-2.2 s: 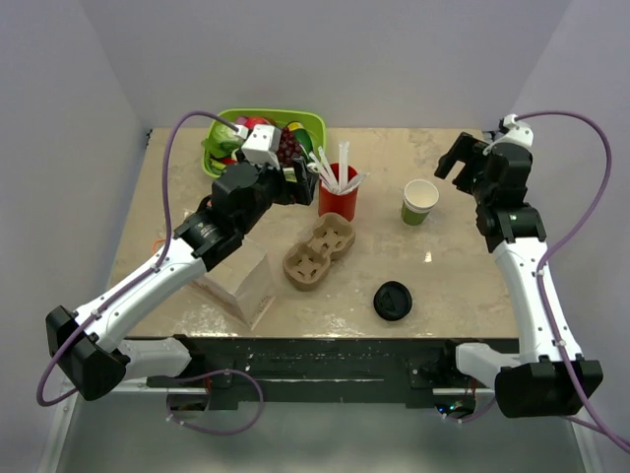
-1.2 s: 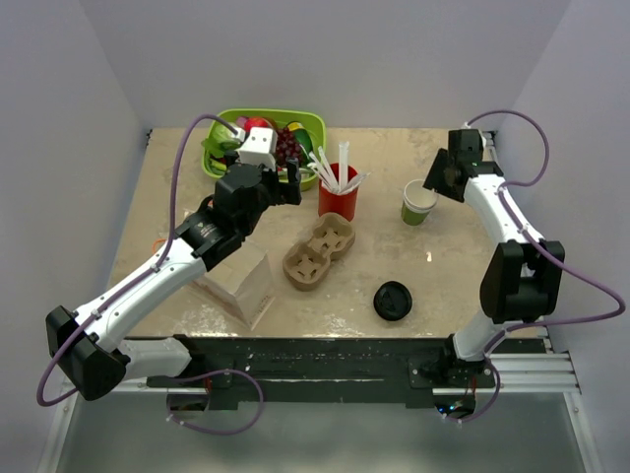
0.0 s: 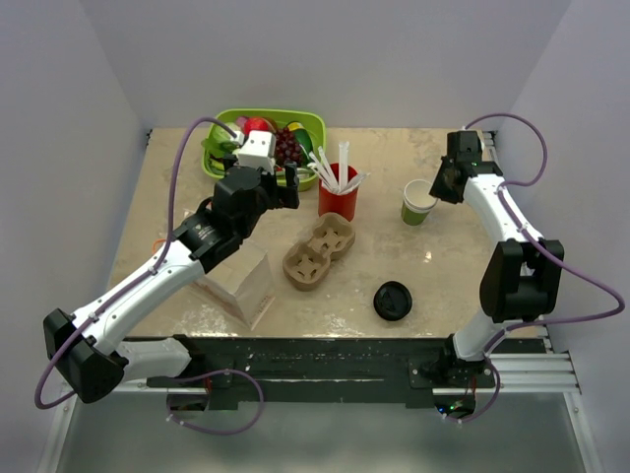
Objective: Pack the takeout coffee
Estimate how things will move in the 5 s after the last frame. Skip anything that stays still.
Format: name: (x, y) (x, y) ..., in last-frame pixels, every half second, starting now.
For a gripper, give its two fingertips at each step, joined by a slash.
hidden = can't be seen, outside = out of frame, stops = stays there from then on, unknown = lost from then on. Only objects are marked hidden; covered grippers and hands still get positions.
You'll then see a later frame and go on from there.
green paper cup (inner): (419, 201) (419, 201) (418, 201) (420, 198) (419, 207) (426, 214) (434, 215) (435, 214) (431, 219) (427, 225) (425, 229)
green paper cup (outer): (418, 204) (418, 204) (417, 204) (420, 201) (418, 211) (425, 219) (433, 220) (433, 219) (428, 224) (424, 230) (421, 234)
robot's left gripper: (258, 173)/(296, 178) (258, 173)/(296, 179) (259, 175)/(298, 180) (261, 176)/(299, 181) (291, 167)/(326, 178) (361, 162)/(388, 182) (401, 184)/(423, 206) (397, 208)/(419, 219) (396, 211)/(418, 219) (390, 224)/(410, 229) (395, 225)/(413, 230)
robot's right gripper: (436, 195)/(442, 197) (437, 196)/(441, 197) (434, 198)/(437, 199) (439, 194)/(439, 194) (436, 201)/(436, 201) (441, 211)/(441, 211) (453, 216)/(454, 216) (456, 216)/(456, 216) (448, 221)/(448, 221) (446, 229)/(446, 229) (445, 231)/(445, 231)

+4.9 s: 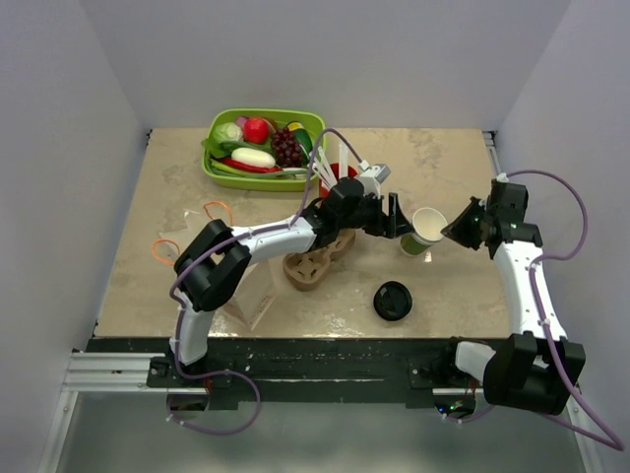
green paper cup (inner): (425, 230) (426, 229) (427, 230) (428, 228) (432, 215) (420, 206) (384, 227) (372, 244) stops
robot's left gripper: (394, 223)/(413, 228) (395, 228)/(412, 232) (397, 229)/(414, 233) (392, 233)/(410, 237) (390, 230)/(413, 235) (381, 195)/(407, 208) (332, 171)/(364, 187) (315, 185)/(348, 200) (315, 189)/(348, 203) (310, 191)/(342, 205) (302, 203)/(335, 215)
robot's right gripper: (444, 232)/(444, 232) (444, 231)/(444, 231) (444, 233)/(444, 233) (442, 231)/(442, 231) (451, 220)/(451, 220) (455, 206)/(455, 206) (396, 226)/(396, 226) (389, 238)/(389, 238) (386, 233)/(397, 234) (384, 228)/(408, 228) (380, 292)/(388, 291)

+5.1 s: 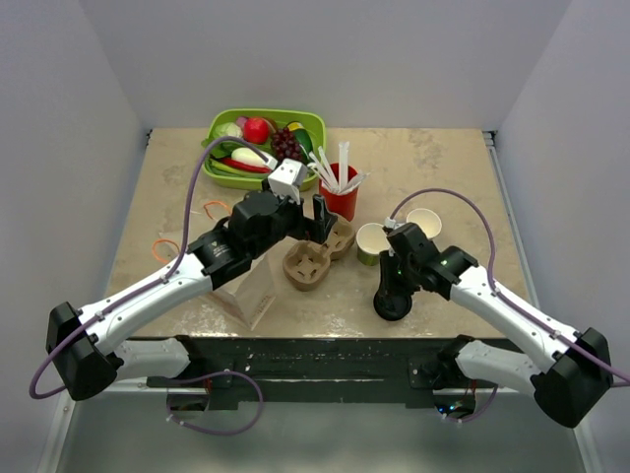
robot's left gripper: (302, 204)/(335, 216) (302, 206)/(334, 219) (302, 206)/(334, 219) (303, 207)/(335, 220) (311, 221)/(340, 236) (339, 259)/(360, 277) (357, 277)/(378, 294) (370, 276)/(389, 288) (375, 285)/(384, 290) (378, 289)/(378, 289) (374, 289)/(374, 289)
robot's right gripper: (380, 292)/(386, 291) (377, 295)/(381, 295) (378, 296)/(380, 296) (379, 296)/(379, 296) (380, 294)/(380, 294) (398, 289)/(401, 289) (407, 288)/(412, 289) (405, 288)/(414, 291) (415, 272)/(435, 280) (417, 272)/(437, 280) (397, 292)/(416, 298)

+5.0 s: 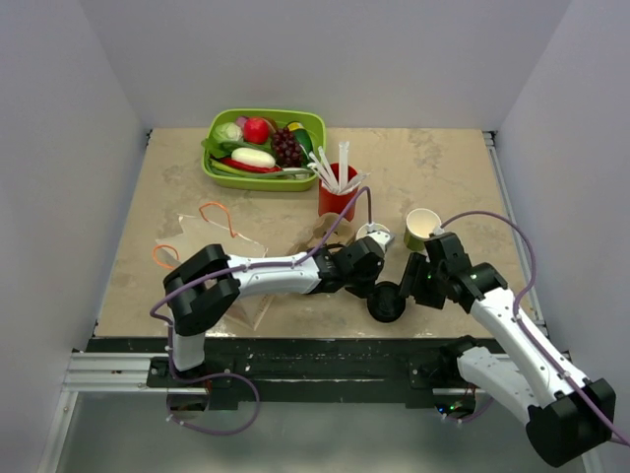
black plastic lid: (387, 301) (386, 298) (386, 298) (387, 297) (388, 295) (389, 285) (389, 270) (383, 269) (381, 270) (382, 269) (377, 249)
robot's left gripper: (373, 289)/(373, 289) (373, 287)/(373, 287) (372, 287)/(372, 287) (371, 286)/(373, 287) (365, 278)/(387, 290) (361, 273)/(387, 291) (348, 248)/(361, 289) (370, 266)/(363, 298) (367, 274)/(362, 293) (367, 286)/(367, 286) (376, 275)/(376, 275)
robot's right gripper: (396, 293)/(415, 300) (387, 292)/(404, 298) (390, 296)/(401, 300) (401, 298)/(401, 298) (402, 296)/(403, 297) (406, 290)/(406, 291) (406, 259)/(406, 259) (399, 266)/(399, 266) (397, 268)/(397, 268) (396, 269)/(396, 269) (389, 237)/(415, 240)

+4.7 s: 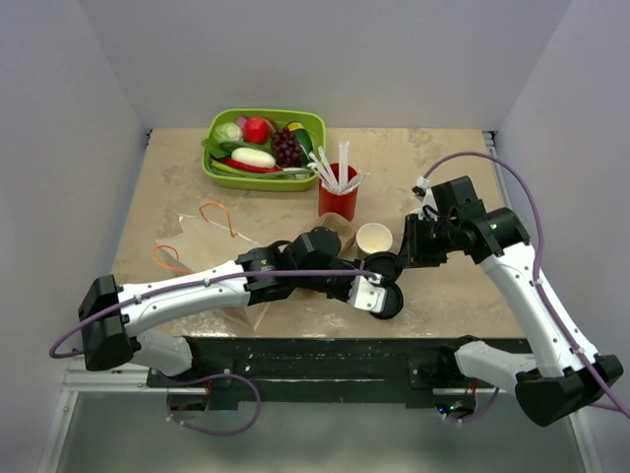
black plastic lid: (382, 269) (373, 231) (352, 201) (357, 204) (349, 215) (362, 230) (361, 229) (365, 237) (360, 244) (356, 250) (359, 249)
robot's left gripper: (372, 283)/(372, 283) (371, 245)/(371, 245) (351, 204)/(351, 204) (353, 208)/(353, 208) (347, 219)/(347, 219) (352, 228)/(352, 228) (342, 235)/(342, 235) (350, 237)/(350, 237) (342, 245)/(342, 245) (338, 253)/(338, 253) (347, 244)/(333, 252)
robot's right gripper: (395, 263)/(402, 264) (398, 213)/(428, 210) (377, 227)/(403, 202) (364, 218)/(386, 191) (355, 218)/(372, 211) (368, 231)/(382, 216) (373, 239)/(385, 213) (379, 255)/(385, 219) (374, 254)/(378, 218) (366, 253)/(365, 232) (373, 254)/(373, 253)

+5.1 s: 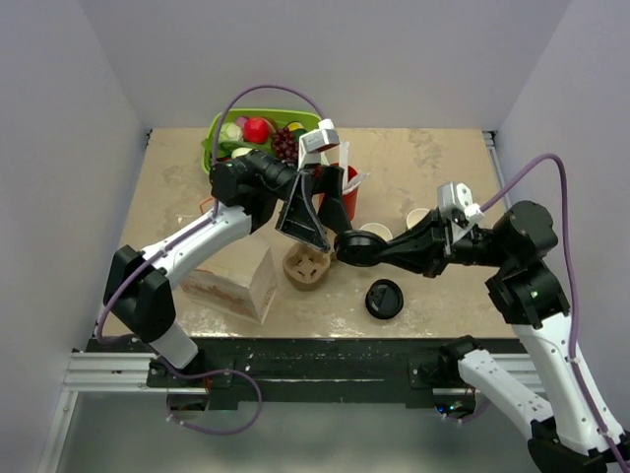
black plastic lid: (360, 248) (361, 235) (369, 232) (375, 231) (377, 235) (377, 236) (377, 237) (377, 238) (375, 240) stops
robot's left gripper: (351, 235)/(329, 247) (354, 142)/(355, 162) (323, 167)/(349, 188) (333, 224)/(360, 237) (340, 227)/(367, 235) (343, 233)/(370, 239) (345, 235)/(373, 240) (346, 231)/(376, 235) (348, 237)/(375, 240) (355, 240)/(372, 242) (356, 236)/(367, 237)
robot's right gripper: (373, 250)/(373, 249) (370, 237)/(370, 236) (373, 228)/(374, 228) (382, 228)/(382, 228) (381, 233)/(383, 234) (380, 235)/(387, 237) (384, 235)/(395, 239) (384, 237)/(395, 241) (381, 239)/(395, 244) (376, 240)/(391, 244) (376, 240)/(391, 245)

